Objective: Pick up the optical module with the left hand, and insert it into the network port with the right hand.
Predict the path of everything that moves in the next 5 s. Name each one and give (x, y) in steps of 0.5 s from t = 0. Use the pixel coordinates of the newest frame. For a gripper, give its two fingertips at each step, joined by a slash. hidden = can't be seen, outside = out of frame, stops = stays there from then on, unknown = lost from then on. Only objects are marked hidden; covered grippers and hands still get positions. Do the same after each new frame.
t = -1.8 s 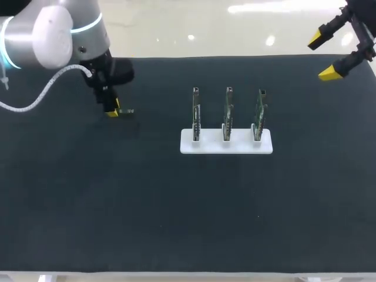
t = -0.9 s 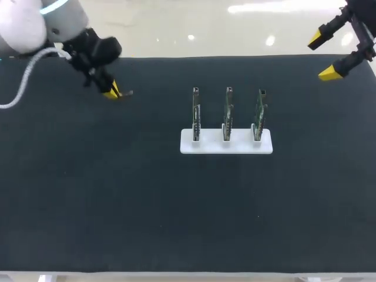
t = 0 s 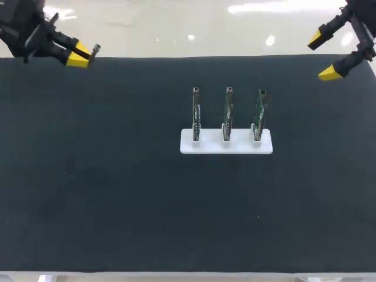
small metal optical module: (93, 56) (80, 44) (85, 46) (105, 41) (139, 42) (171, 48) (190, 52) stops
robot's left gripper: (92, 54)/(86, 65) (83, 46)/(77, 58) (89, 48)/(83, 60) (100, 43)/(95, 55) (141, 42)/(138, 53) (172, 53)/(170, 64) (188, 55)/(187, 67) stops
robot's right gripper: (321, 77)/(311, 48) (321, 77)/(311, 48) (321, 77)/(311, 48) (321, 77)/(311, 48) (321, 77)/(311, 48) (321, 77)/(311, 48) (321, 77)/(311, 48) (321, 77)/(311, 48) (320, 74)/(310, 45) (290, 63)/(285, 38) (248, 55)/(249, 31)

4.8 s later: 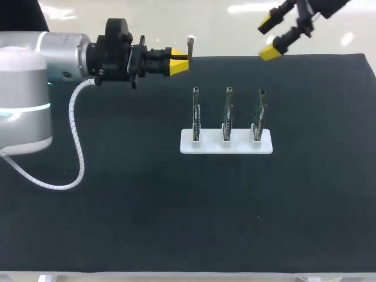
robot's left gripper: (189, 55)/(188, 67) (189, 55)/(188, 67) (189, 55)/(188, 67) (189, 55)/(188, 67) (189, 55)/(188, 67) (189, 55)/(188, 67) (189, 55)/(188, 67) (189, 55)/(188, 66) (189, 55)/(188, 66) (189, 48)/(187, 74) (186, 48)/(184, 76)
robot's right gripper: (264, 56)/(262, 33) (228, 51)/(234, 28) (204, 51)/(213, 27) (194, 51)/(200, 31) (187, 49)/(191, 35) (184, 46)/(188, 34) (184, 45)/(187, 35) (187, 45)/(188, 40) stops

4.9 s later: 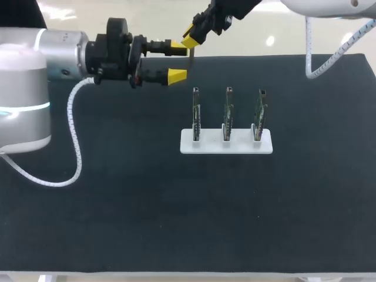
small metal optical module: (192, 52) (192, 52) (192, 52) (192, 52) (218, 57) (246, 67) (256, 77) (260, 79) (263, 81) (265, 83) (265, 84)
robot's left gripper: (187, 48)/(186, 76) (166, 56)/(162, 84) (141, 57)/(136, 84) (138, 53)/(133, 79) stops
robot's right gripper: (187, 45)/(188, 40) (187, 45)/(188, 40) (187, 45)/(188, 40) (187, 45)/(188, 40) (216, 49)/(217, 45) (243, 62)/(243, 58) (254, 71)/(254, 67) (258, 74)/(258, 70) (260, 75)/(260, 71) stops

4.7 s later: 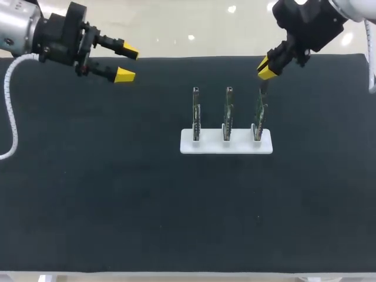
small metal optical module: (265, 83) (264, 85) (265, 85) (265, 85) (265, 85) (265, 85) (265, 85) (264, 88) (263, 93) (262, 96) (263, 97)
robot's right gripper: (262, 76)/(262, 72) (261, 78)/(261, 74) (261, 79)/(261, 75) (261, 80)/(261, 69) (263, 73)/(263, 62) (260, 72)/(260, 72) (264, 72)/(264, 72) (265, 77)/(265, 76) (264, 84)/(264, 83) (262, 87)/(262, 87) (263, 88)/(263, 88)

